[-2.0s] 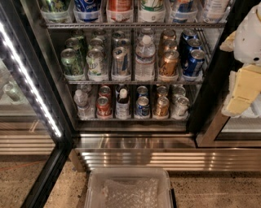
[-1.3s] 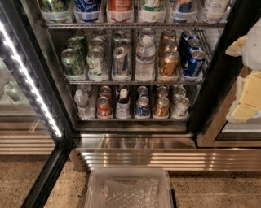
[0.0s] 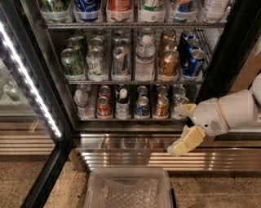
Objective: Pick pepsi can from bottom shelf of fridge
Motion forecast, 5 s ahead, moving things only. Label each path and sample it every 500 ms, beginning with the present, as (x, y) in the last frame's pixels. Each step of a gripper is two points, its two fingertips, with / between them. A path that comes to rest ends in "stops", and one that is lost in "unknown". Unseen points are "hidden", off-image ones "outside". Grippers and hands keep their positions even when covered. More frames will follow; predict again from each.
robot gripper: (175, 109)/(169, 152) (174, 112)/(168, 153) (172, 118)/(161, 154) (166, 118)/(151, 149) (164, 116)/(148, 144) (162, 114)/(145, 140) (158, 111)/(141, 136) (154, 109)/(137, 132) (150, 109)/(135, 129) (149, 108)/(135, 128) (152, 105)/(134, 130)

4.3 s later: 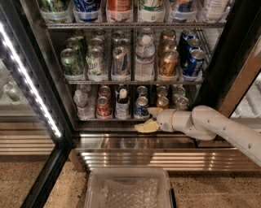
blue pepsi can: (142, 107) (142, 107) (142, 107) (142, 107) (141, 106) (140, 106) (141, 106) (139, 105) (135, 99) (140, 98) (144, 97)
robot gripper: (148, 110)/(135, 127) (151, 106)/(134, 129) (152, 104)/(134, 128) (150, 102)/(130, 126) (148, 98)/(128, 119) (147, 98)/(130, 114) (146, 98)/(133, 110) (145, 96)/(132, 108) (142, 91)/(127, 103) (146, 90)/(130, 102) (150, 89)/(134, 102)

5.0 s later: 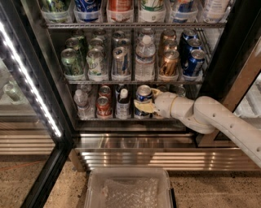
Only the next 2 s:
blue pepsi can: (144, 97) (146, 99) (148, 100) (150, 101) (152, 100)
robot gripper: (150, 89)/(134, 102) (152, 91)/(136, 103) (155, 92)/(138, 105) (157, 92)/(139, 105) (159, 90)/(139, 104)

